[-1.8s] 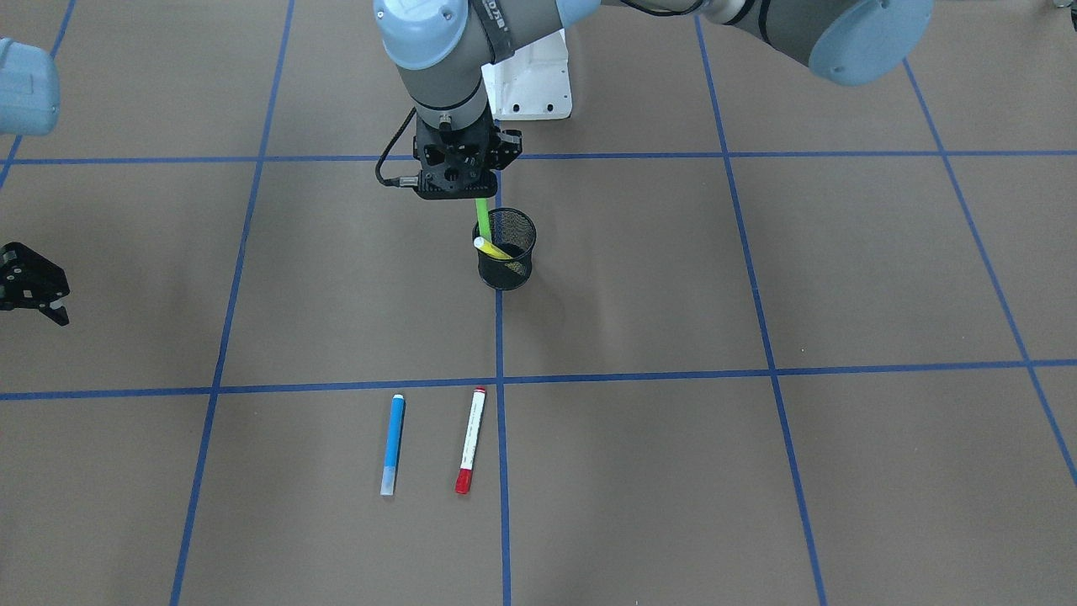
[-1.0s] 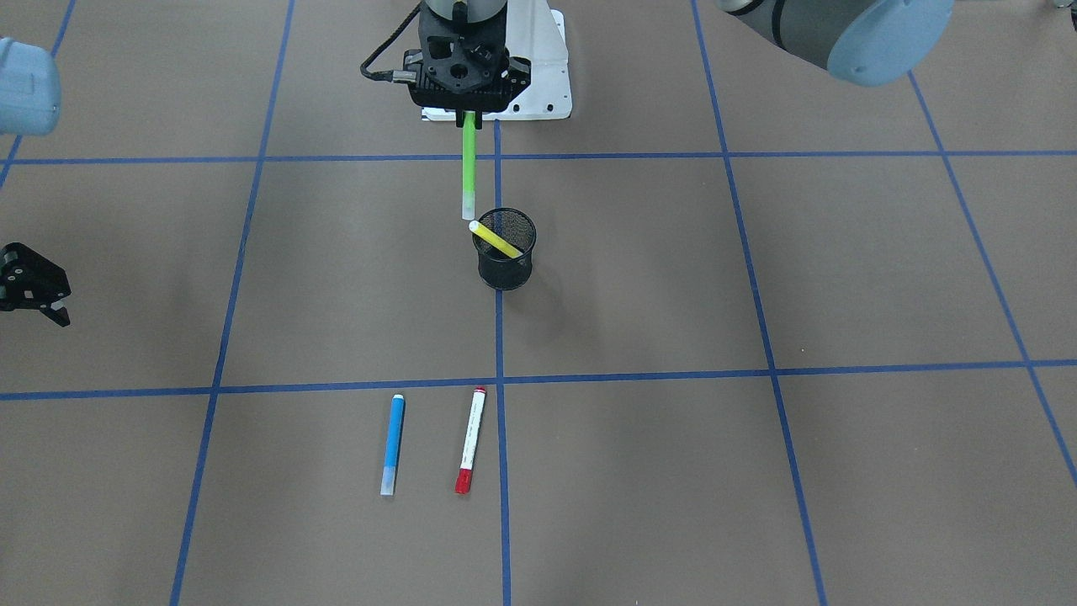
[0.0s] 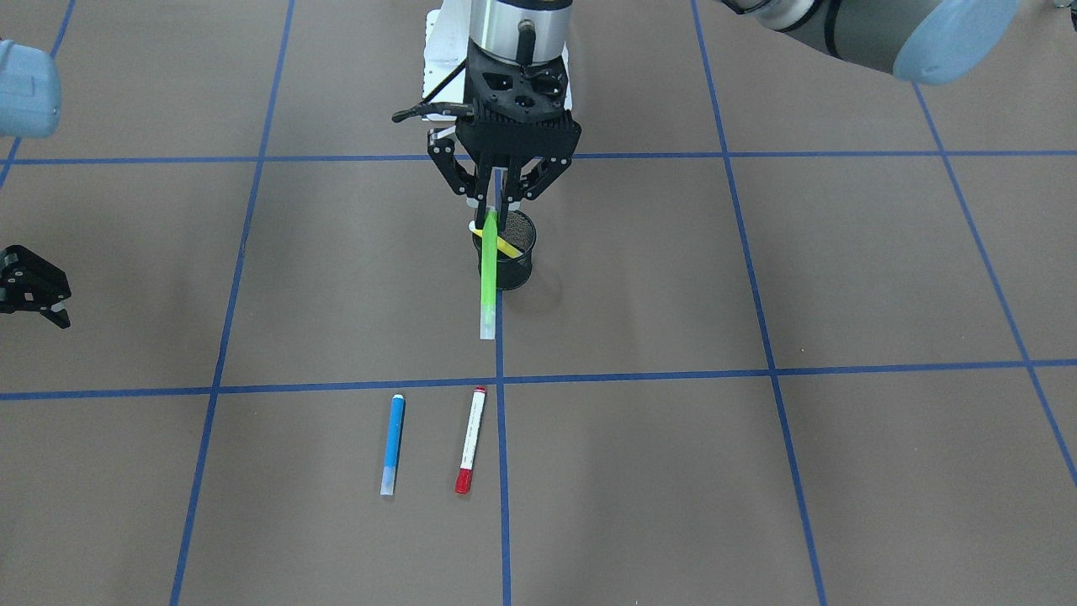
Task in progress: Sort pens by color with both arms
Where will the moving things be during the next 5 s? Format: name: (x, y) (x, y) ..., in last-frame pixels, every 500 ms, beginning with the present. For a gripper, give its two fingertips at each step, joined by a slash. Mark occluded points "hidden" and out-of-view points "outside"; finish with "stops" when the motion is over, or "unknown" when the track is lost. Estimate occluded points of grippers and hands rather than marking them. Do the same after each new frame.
green highlighter pen: (488, 274) (513, 339) (538, 403) (557, 452) stops
robot's left gripper: (498, 256)/(483, 255) (509, 376)/(494, 375) (549, 406)/(535, 404) (568, 413)/(556, 410) (578, 424)/(546, 417) (569, 415)/(516, 402) (633, 347)/(559, 334) (748, 257)/(668, 242) (877, 256)/(795, 234) (899, 257)/(815, 236) (898, 256)/(815, 235)
robot's right gripper: (61, 323)/outside (61, 323)/outside (61, 324)/outside (61, 324)/outside (61, 324)/outside (73, 324)/outside (153, 303)/(59, 333) (303, 261)/(218, 283) (413, 211)/(340, 233) (466, 181)/(408, 205) (508, 197)/(455, 218)

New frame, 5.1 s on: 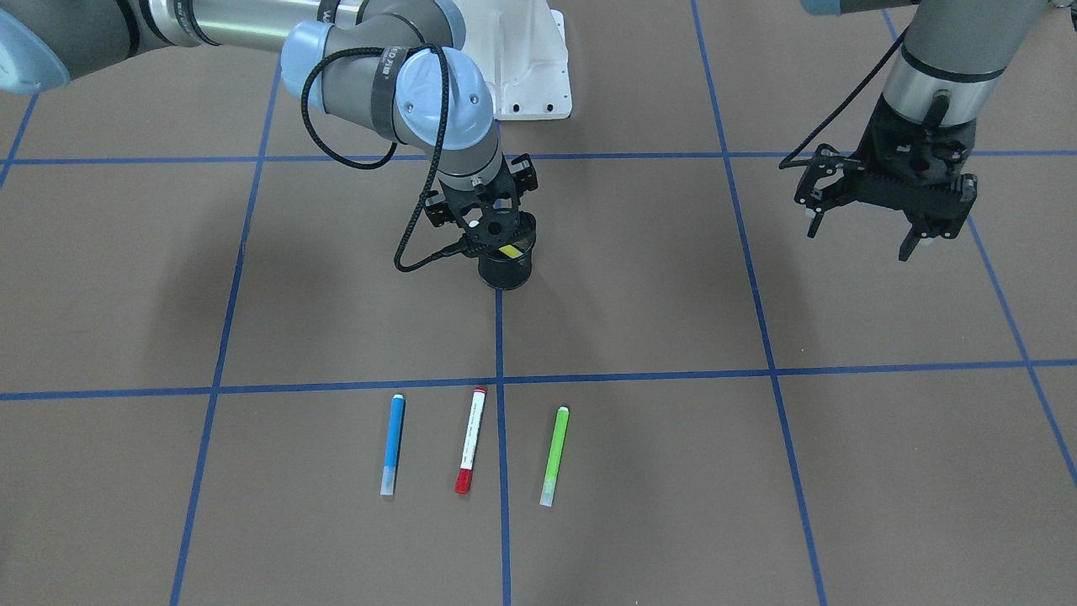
yellow highlighter pen: (500, 242) (500, 242) (500, 242) (502, 243) (505, 244) (507, 246) (492, 255) (477, 263) (523, 333) (579, 413) (583, 432)
robot's left gripper: (898, 256)/(815, 235) (897, 256)/(814, 235) (896, 256)/(813, 235) (895, 257)/(812, 235) (895, 257)/(811, 235) (895, 257)/(812, 236) (894, 257)/(811, 235) (893, 257)/(810, 235) (903, 260)/(819, 238) (976, 283)/(888, 254) (1048, 299)/(954, 266)
robot's right gripper: (511, 200)/(460, 221) (497, 216)/(458, 232) (492, 216)/(462, 230) (484, 221)/(469, 227) (487, 217)/(475, 223) (492, 201)/(481, 207) (479, 174)/(466, 181) (470, 210)/(455, 214) (521, 303)/(506, 302) (589, 369)/(574, 367) (619, 402)/(605, 400)

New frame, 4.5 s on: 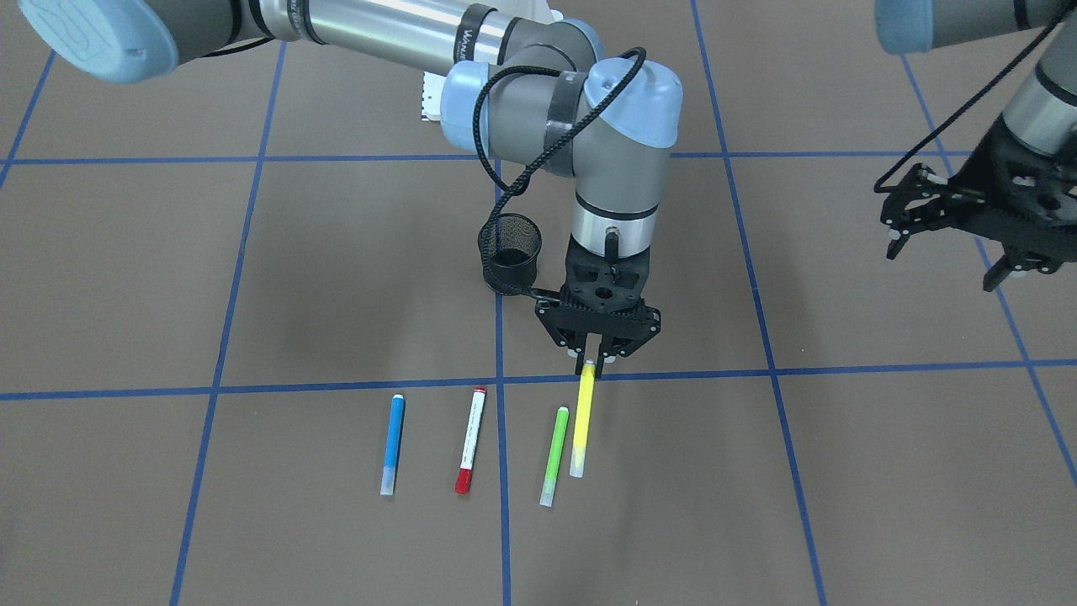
yellow highlighter pen: (582, 417) (583, 433) (585, 449) (586, 461) stops
robot's left gripper: (983, 285)/(895, 256) (1049, 299)/(955, 266) (1052, 299)/(958, 266) (1052, 298)/(958, 265) (1054, 293)/(961, 260) outside/(1015, 254) outside/(1072, 249) outside outside outside outside
robot's right gripper: (593, 371)/(579, 369) (618, 404)/(604, 402) (620, 412)/(605, 410) (639, 411)/(596, 404) (664, 409)/(590, 401) (581, 428)/(496, 426) (376, 432)/(273, 446) (67, 406)/outside outside outside outside

